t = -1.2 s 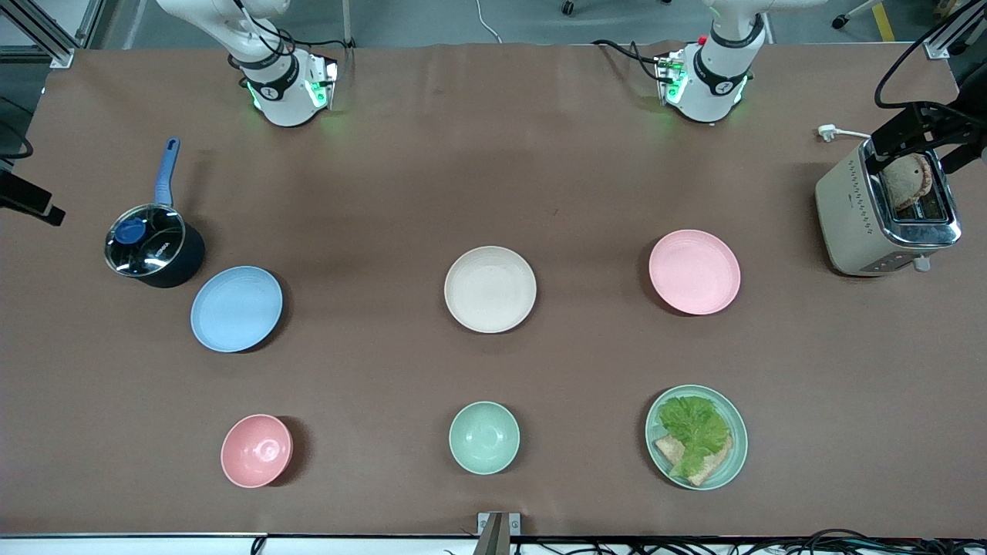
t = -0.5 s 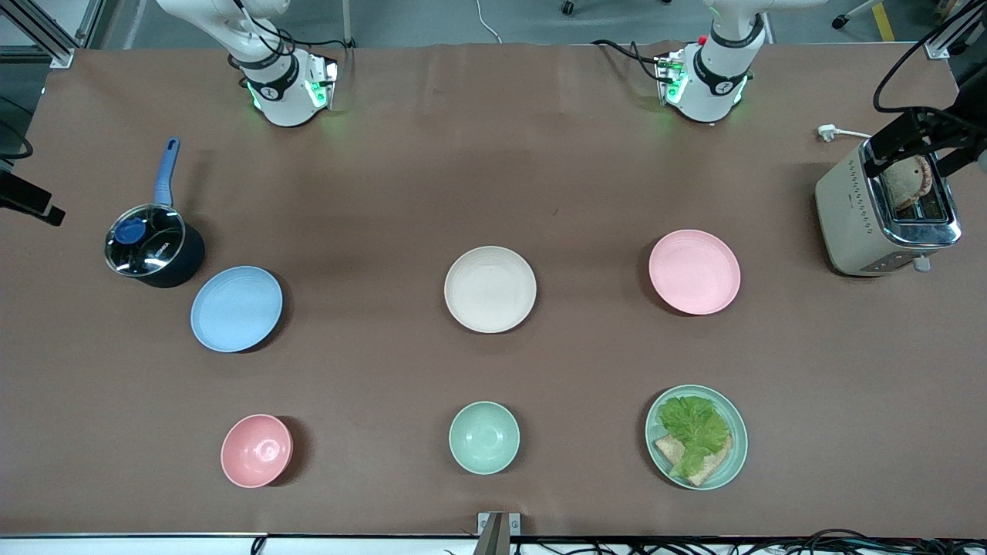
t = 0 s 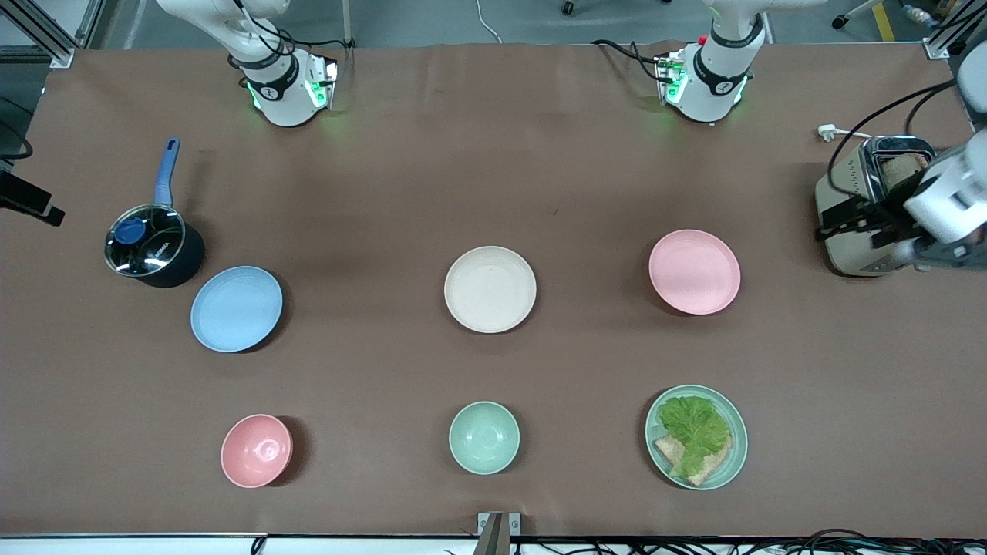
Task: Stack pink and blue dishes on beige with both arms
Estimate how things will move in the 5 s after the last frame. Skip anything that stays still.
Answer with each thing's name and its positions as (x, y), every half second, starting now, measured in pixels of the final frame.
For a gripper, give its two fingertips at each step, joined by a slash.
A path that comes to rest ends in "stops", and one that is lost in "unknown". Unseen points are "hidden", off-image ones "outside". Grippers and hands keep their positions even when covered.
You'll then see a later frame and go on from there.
pink plate: (694, 271) (694, 271) (694, 271) (694, 270) (682, 267) (629, 265) (563, 262) (513, 267) (495, 282) stops
blue plate: (236, 308) (236, 308) (236, 308) (236, 308) (236, 308) (233, 309) (220, 313) (233, 317) (307, 311) (394, 293) (438, 288)
robot's left gripper: (819, 237)/(871, 243) (764, 251)/(799, 270) (744, 257)/(767, 272) (731, 271)/(737, 274) (738, 280)/(739, 281) (660, 269)/(661, 270) (594, 258)/(596, 259) (554, 267)/(556, 267) (530, 273)/(533, 273) (536, 290)/(563, 289) (642, 292)/(692, 289)
robot's right gripper: outside/(59, 220) outside/(55, 222) (44, 264)/(92, 269) (123, 319)/(160, 318) (161, 324)/(190, 319) (195, 311)/(212, 308) (198, 315)/(200, 315) (171, 319)/(173, 319) (264, 316)/(267, 316) (352, 287)/(355, 287) (414, 282)/(416, 282)

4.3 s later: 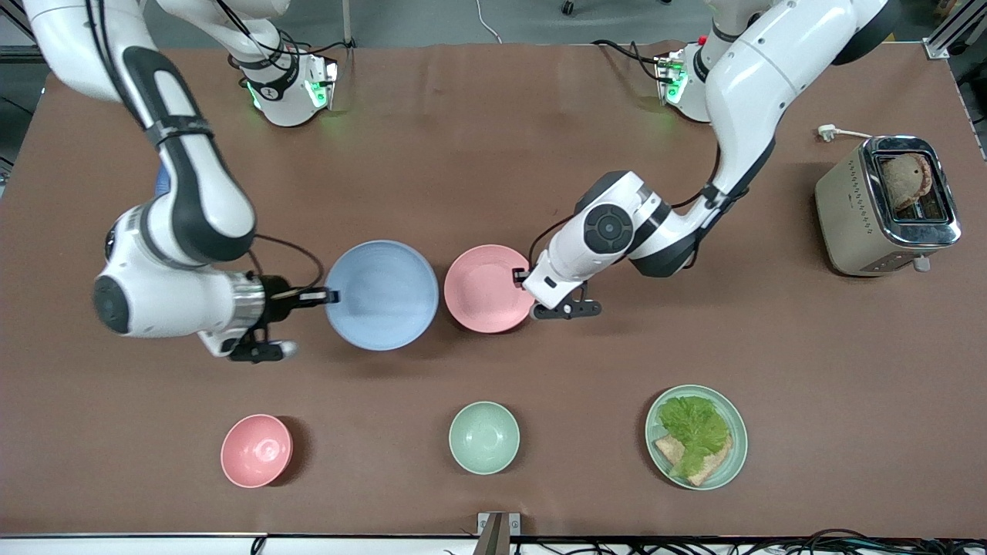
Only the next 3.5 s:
blue plate: (381, 294) (424, 289) (468, 285) (490, 280) stops
robot's left gripper: (524, 285)/(542, 284) (602, 289)/(651, 287) (734, 278)/(791, 277) (831, 188)/(899, 184) (865, 185)/(937, 181) (862, 181)/(933, 177) stops
robot's right gripper: (332, 297)/(334, 297) (395, 282)/(397, 282) (447, 280)/(450, 280) (447, 278)/(449, 278) (446, 273)/(458, 273) (342, 276)/(385, 272) (136, 247)/(190, 258) outside/(45, 208)

